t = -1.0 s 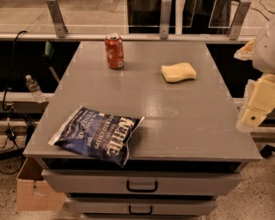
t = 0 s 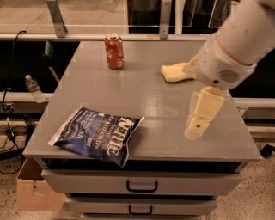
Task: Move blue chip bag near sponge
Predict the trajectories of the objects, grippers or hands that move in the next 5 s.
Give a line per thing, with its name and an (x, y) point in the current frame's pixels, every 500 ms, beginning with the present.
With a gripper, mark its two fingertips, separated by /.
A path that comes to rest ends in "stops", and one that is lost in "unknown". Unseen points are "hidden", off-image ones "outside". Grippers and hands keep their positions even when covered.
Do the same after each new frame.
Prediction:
blue chip bag: (97, 135) (97, 135) (97, 135) (97, 135) (96, 131) (116, 106) (129, 87) (144, 74) (170, 65) (198, 56) (213, 47)
robot gripper: (191, 135)/(183, 70) (150, 142)/(144, 82) (121, 153)/(117, 96) (111, 150)/(109, 116) (109, 138)/(107, 126) (127, 108)/(127, 100) (139, 88)/(141, 80) (155, 74)/(157, 67) (180, 67)/(183, 61) (206, 59)/(209, 53) (218, 49)/(221, 45)

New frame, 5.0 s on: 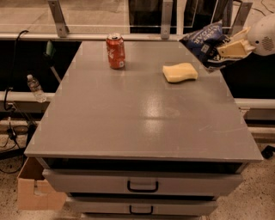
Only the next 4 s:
blue chip bag: (213, 47) (210, 51) (208, 59) (204, 61) (203, 61) (193, 63) stops
yellow sponge: (179, 73) (179, 73) (179, 73) (177, 73) (177, 73) (170, 76) (169, 77) stops
robot gripper: (218, 49)/(221, 45) (215, 53)/(219, 48) (214, 61)/(217, 56) (208, 63)/(212, 58) (206, 65)/(210, 60) (192, 74)/(201, 59) (186, 79)/(205, 52) (203, 82)/(224, 47) (232, 91)/(255, 43)

